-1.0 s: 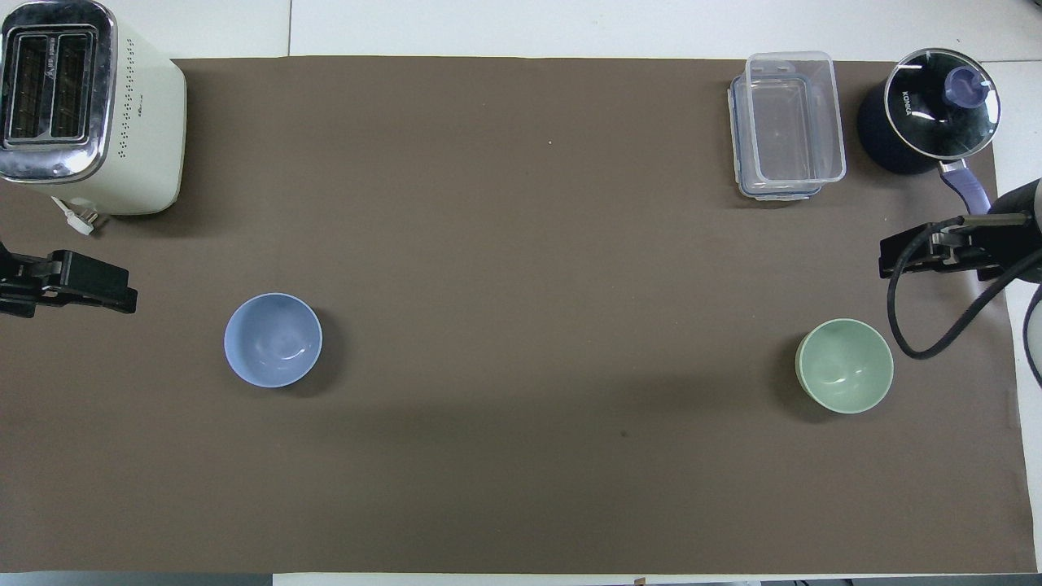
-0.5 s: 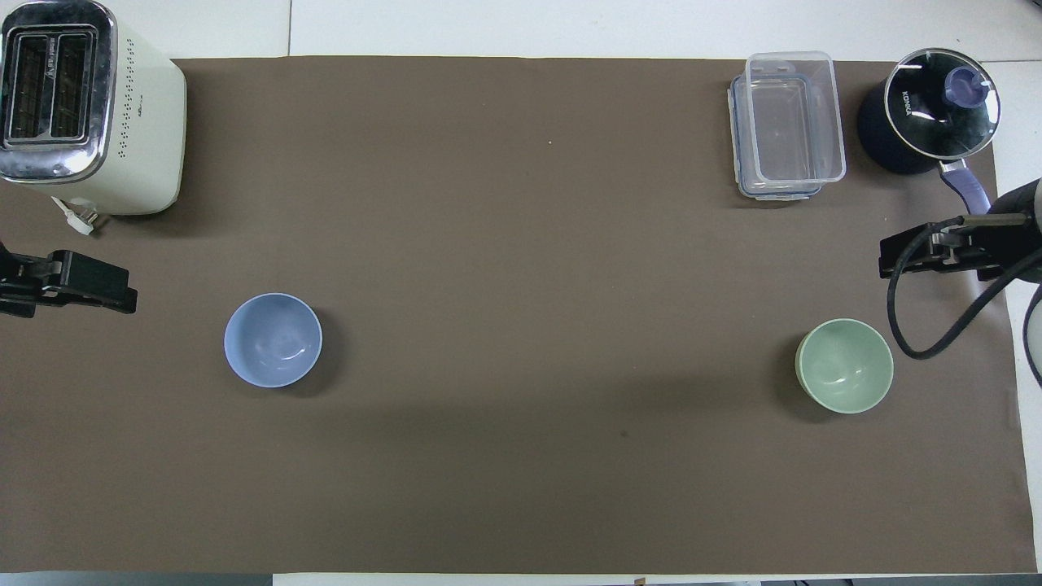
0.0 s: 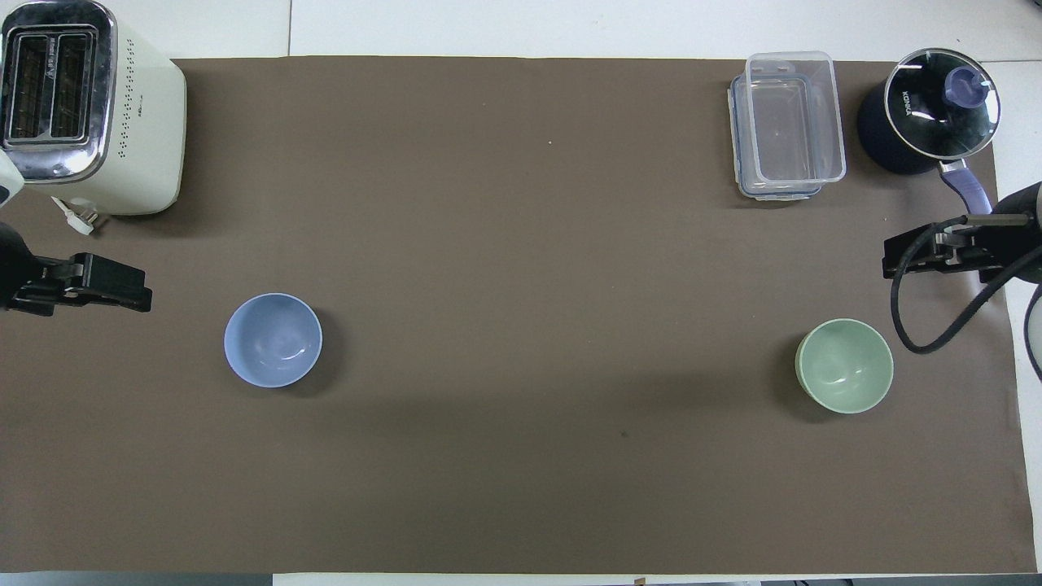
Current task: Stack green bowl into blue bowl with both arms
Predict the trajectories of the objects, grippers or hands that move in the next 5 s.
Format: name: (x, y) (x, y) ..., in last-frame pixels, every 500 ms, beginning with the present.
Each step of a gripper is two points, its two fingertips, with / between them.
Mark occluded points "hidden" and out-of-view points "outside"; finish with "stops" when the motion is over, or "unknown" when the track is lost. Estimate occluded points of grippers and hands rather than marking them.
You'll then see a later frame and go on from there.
blue bowl: (274, 340) (274, 340) (274, 340) (274, 340) (274, 341) (280, 346) (406, 337) (530, 378) (540, 371) stops
green bowl: (845, 366) (845, 366) (845, 366) (845, 366) (845, 366) (844, 364) (873, 338) (857, 308) (739, 284) (622, 309) (564, 321)
robot's left gripper: (135, 296)/(42, 301) (207, 308)/(134, 309) (252, 333)/(190, 330) (260, 343)/(202, 339) (259, 350)/(221, 347) (238, 332)/(234, 332) (378, 323)/(375, 323) (493, 373)/(490, 373) (501, 368)/(494, 368) (490, 343)/(432, 342) (240, 280)/(172, 285)
robot's right gripper: (983, 269)/(891, 265) (981, 290)/(900, 281) (974, 327)/(903, 318) (924, 351)/(862, 345) (894, 355)/(863, 353) (888, 362)/(884, 362) (928, 333)/(924, 333) (939, 301)/(935, 301) (794, 287)/(790, 286) (682, 316)/(677, 315) (601, 332)/(597, 331)

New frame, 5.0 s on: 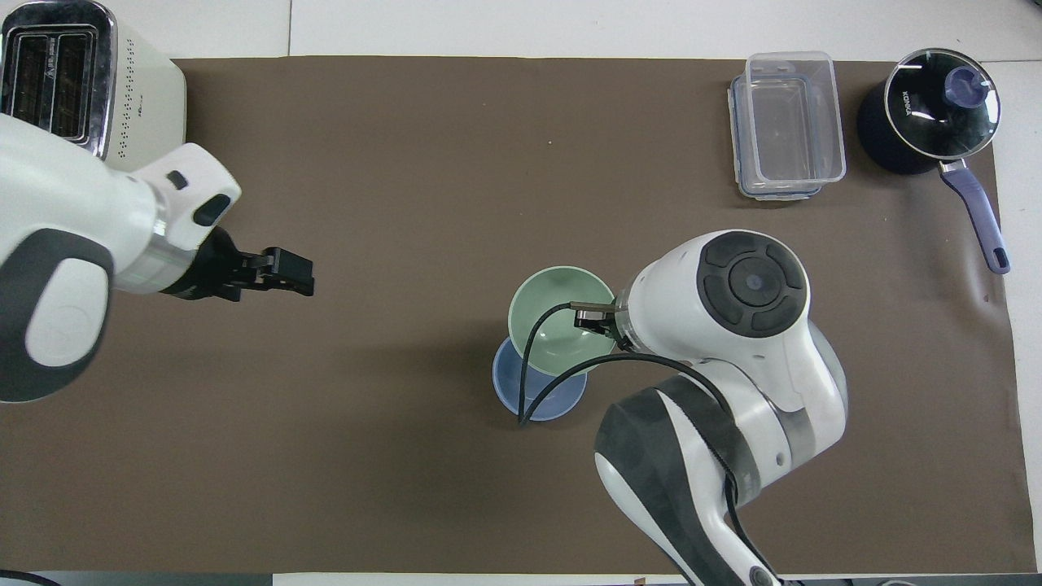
green bowl: (563, 321) (544, 358) (537, 365) (540, 368) stops
robot's left gripper: (237, 280)/(169, 285) (133, 283)/(44, 283) (124, 294)/(33, 293) (130, 293)/(39, 292) (130, 292)/(40, 291) (130, 277)/(39, 276) stops
robot's right gripper: (600, 332)/(596, 331) (591, 362)/(587, 362) (583, 368)/(580, 368) (590, 376)/(586, 376) (590, 376)/(585, 375) (612, 370)/(559, 363) (710, 331)/(645, 317) (842, 297)/(772, 277) (920, 287)/(841, 266) (971, 271)/(881, 257) (983, 259)/(890, 246)

